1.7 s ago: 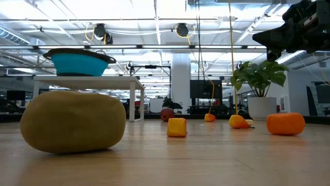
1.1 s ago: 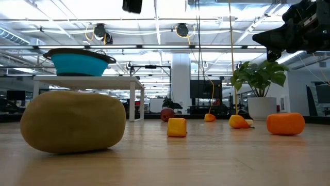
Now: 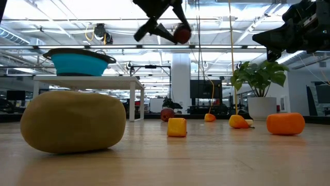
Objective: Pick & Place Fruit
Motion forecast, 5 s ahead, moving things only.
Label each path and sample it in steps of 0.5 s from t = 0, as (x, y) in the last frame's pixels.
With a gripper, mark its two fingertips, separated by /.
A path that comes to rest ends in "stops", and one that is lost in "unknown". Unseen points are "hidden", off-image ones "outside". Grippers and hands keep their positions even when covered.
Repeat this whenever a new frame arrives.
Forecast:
dark red round fruit: (182, 35) (143, 34) (120, 32) (102, 30) (95, 50) (93, 51) (87, 48) (73, 49) (73, 52) hidden hidden
robot's left gripper: (179, 42)/(190, 31) (141, 40)/(152, 36) (110, 33)/(120, 33) (99, 34)/(108, 34) (88, 52)/(98, 55) (87, 53)/(98, 55) (82, 49)/(93, 51) (66, 52)/(78, 53) (68, 54)/(80, 55) (70, 57)/(81, 58) (66, 59)/(82, 60)

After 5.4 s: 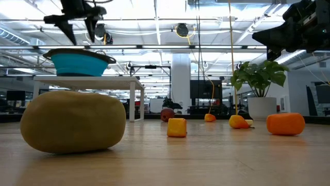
robot's left gripper: (78, 46)/(94, 43) (113, 27)/(121, 21) (135, 31)/(138, 28) (149, 25)/(149, 25) (154, 47)/(155, 47) (146, 56)/(146, 55) (122, 48)/(122, 47) (97, 49)/(97, 49) (85, 44)/(85, 44) stops
robot's right gripper: (252, 37)/(252, 37) (253, 37)/(253, 37) (253, 38)/(253, 38) (256, 38)/(256, 38) (255, 52)/(255, 52) (242, 52)/(242, 52) (222, 49)/(222, 49) (203, 53)/(203, 53) (199, 70)/(200, 70) (205, 90)/(207, 88) (208, 105)/(209, 103)

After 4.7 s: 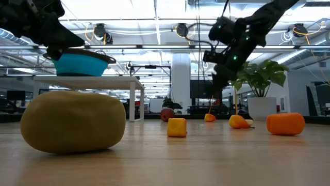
small orange fruit piece: (210, 118) (210, 118) (210, 118) (210, 118) (210, 118) (210, 118) (210, 118) (210, 110) (196, 72) (177, 27) (169, 6)
robot's left gripper: (85, 43)/(84, 42) (85, 43)/(84, 41) (86, 43)/(85, 42) (86, 43)/(86, 42) (86, 44)/(86, 43) (86, 44)/(86, 43) (86, 44)/(86, 43) (86, 44)/(86, 43) (85, 43)/(84, 41) (84, 42)/(83, 41) (86, 33)/(86, 31)
robot's right gripper: (207, 98)/(209, 96) (208, 107)/(210, 106) (203, 99)/(205, 101) (205, 105)/(206, 107) (209, 114)/(210, 114) (210, 120)/(210, 119) (210, 120)/(210, 119) (212, 118)/(212, 118) (190, 65)/(192, 70) (173, 20)/(174, 26) (166, 1)/(166, 8)

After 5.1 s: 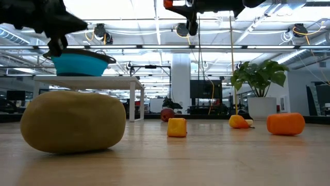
small orange fruit piece: (168, 3) (171, 12) (175, 20) (180, 27) (183, 31) (184, 32) (182, 29) (181, 28) (180, 30) (180, 30) (167, 18)
robot's left gripper: (88, 26)/(88, 24) (107, 21)/(106, 11) (136, 11)/outside (163, 17)/(169, 3) (178, 29)/(188, 10) (177, 39)/(188, 21) (178, 39)/(188, 21) (178, 39)/(188, 22) (182, 33)/(187, 25) (183, 34)/(187, 25) (173, 17)/(177, 9)
robot's right gripper: outside/(165, 5) outside/(164, 3) (177, 32)/(176, 32) (181, 32)/(179, 30) (184, 36)/(182, 33) (185, 38)/(182, 35) (181, 32)/(178, 29) (181, 32)/(178, 29) (181, 33)/(179, 30) (198, 54)/(193, 50) (212, 64)/(208, 63)

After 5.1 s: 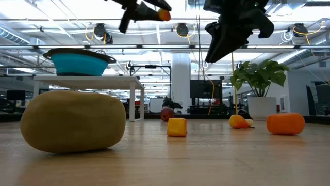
small orange fruit piece: (164, 15) (138, 24) (112, 32) (95, 42) (88, 48) (86, 50) hidden hidden hidden hidden hidden
robot's left gripper: (167, 17)/(171, 9) (136, 21)/(140, 17) (112, 31)/(116, 29) (97, 43)/(101, 42) (89, 51)/(93, 50) (89, 51)/(94, 50) (89, 54)/(93, 53) (91, 62)/(96, 62) (91, 62)/(96, 61) (91, 53)/(101, 51) (128, 17)/(133, 10)
robot's right gripper: (211, 63)/(209, 63) (204, 56)/(204, 56) (196, 33)/(196, 33) (200, 14)/(200, 15) (218, 13)/(218, 13) (241, 16)/(241, 16) (245, 17)/(245, 17) stops

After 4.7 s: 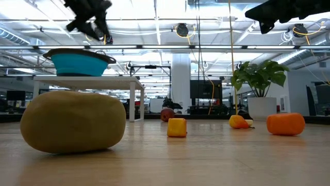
robot's left gripper: (102, 41)/(111, 37) (140, 7)/outside (173, 11)/(179, 5) (190, 37)/(199, 34) (197, 57)/(207, 57) (192, 63)/(201, 63) (193, 69)/(202, 70) (170, 92)/(183, 90) (131, 105)/(150, 103) (94, 90)/(113, 92) (90, 103)/(108, 105)

